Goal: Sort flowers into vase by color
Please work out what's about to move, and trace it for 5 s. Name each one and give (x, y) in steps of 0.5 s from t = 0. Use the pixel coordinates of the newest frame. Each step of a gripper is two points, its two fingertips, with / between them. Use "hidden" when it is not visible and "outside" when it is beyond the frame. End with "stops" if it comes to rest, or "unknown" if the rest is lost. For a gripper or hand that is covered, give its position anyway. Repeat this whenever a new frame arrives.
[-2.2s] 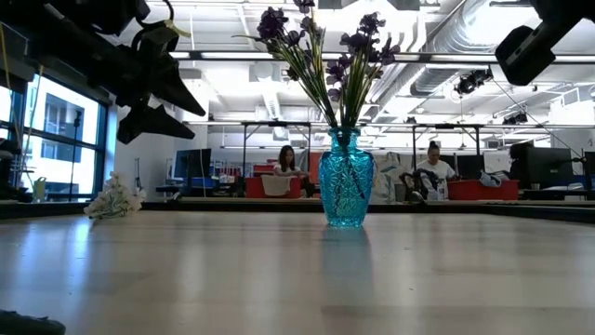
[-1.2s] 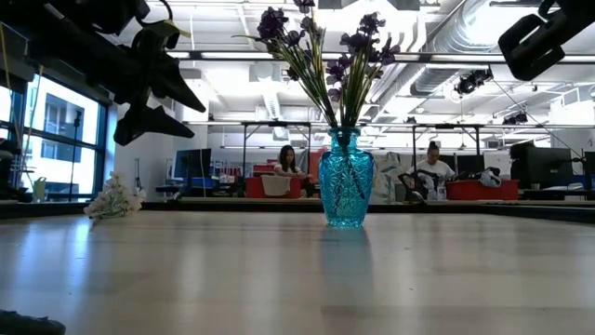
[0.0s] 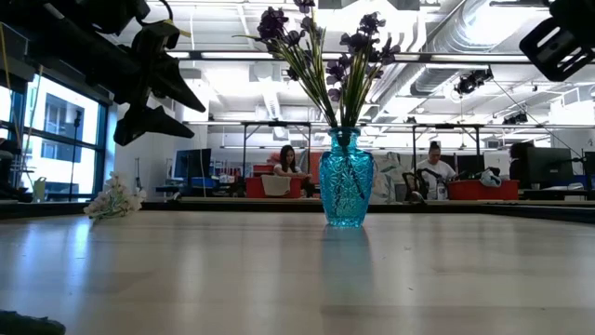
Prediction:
purple flower bunch: (307, 76) (307, 76) (307, 76) (307, 76) (308, 76) (313, 74) (319, 73) stops
robot's left gripper: (195, 133)/(205, 112) (185, 121)/(189, 104) (180, 102)/(180, 102) (399, 50)/(399, 50) outside (570, 2)/(571, 2) outside outside outside outside outside

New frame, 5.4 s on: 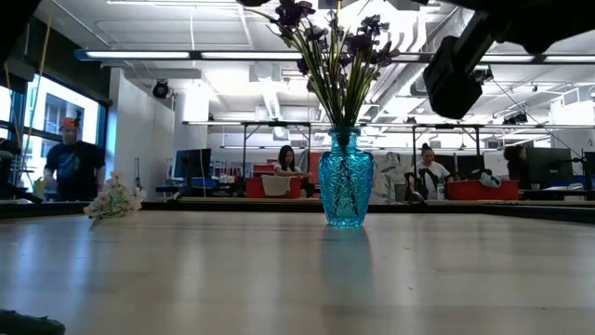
white flower bunch: (113, 201) (113, 201) (113, 201) (113, 201) (113, 201) (113, 201) (123, 198) (165, 148) hidden hidden hidden
robot's left gripper: outside (505, 33)/(505, 33) (282, 42)/(282, 42) (118, 164)/(118, 164) (84, 192)/(108, 191) (82, 207)/(110, 208) (86, 221)/(110, 222) (122, 188)/(122, 188) outside outside outside

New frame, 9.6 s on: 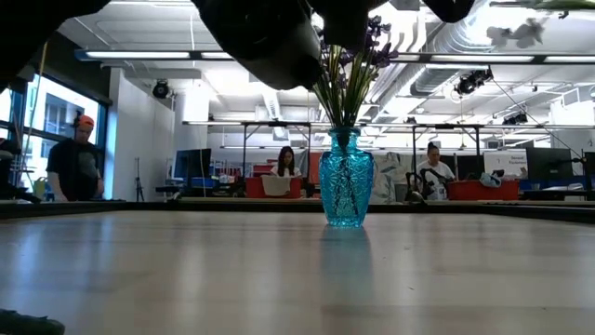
white flower bunch: (537, 17) (525, 11) (508, 10) (500, 10) (499, 8) (513, 8) (527, 10) (521, 7) (502, 7) (483, 7) (465, 7)
robot's left gripper: outside outside outside outside outside outside outside outside outside outside (415, 89)/(444, 63)

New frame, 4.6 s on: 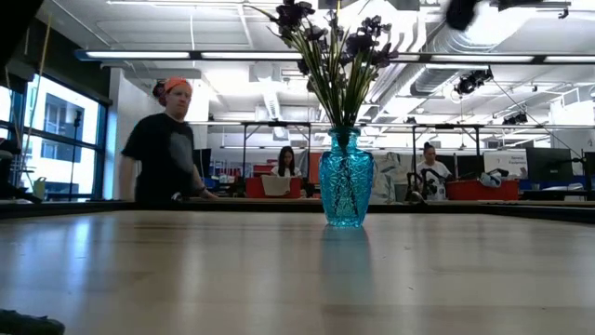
white flower bunch: (479, 7) (462, 7) stops
flower with thick green stem: (26, 324) (26, 324) (26, 324) (26, 324) (32, 217) (37, 111) (42, 26) hidden hidden hidden hidden
robot's left gripper: outside (351, 103)/(364, 86) (130, 53)/(110, 27) outside outside outside outside outside outside outside outside

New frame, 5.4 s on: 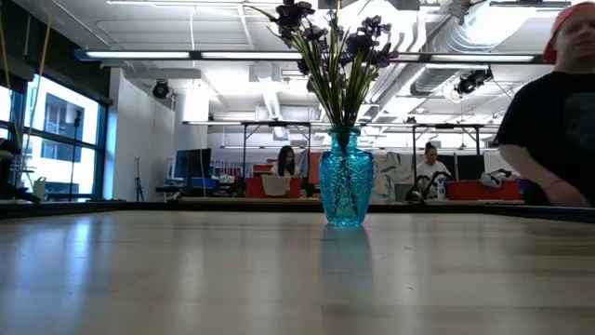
white flower bunch: (462, 7) (462, 7) (462, 7) (462, 7) (462, 7) (460, 7) (459, 7) (478, 6) hidden hidden hidden

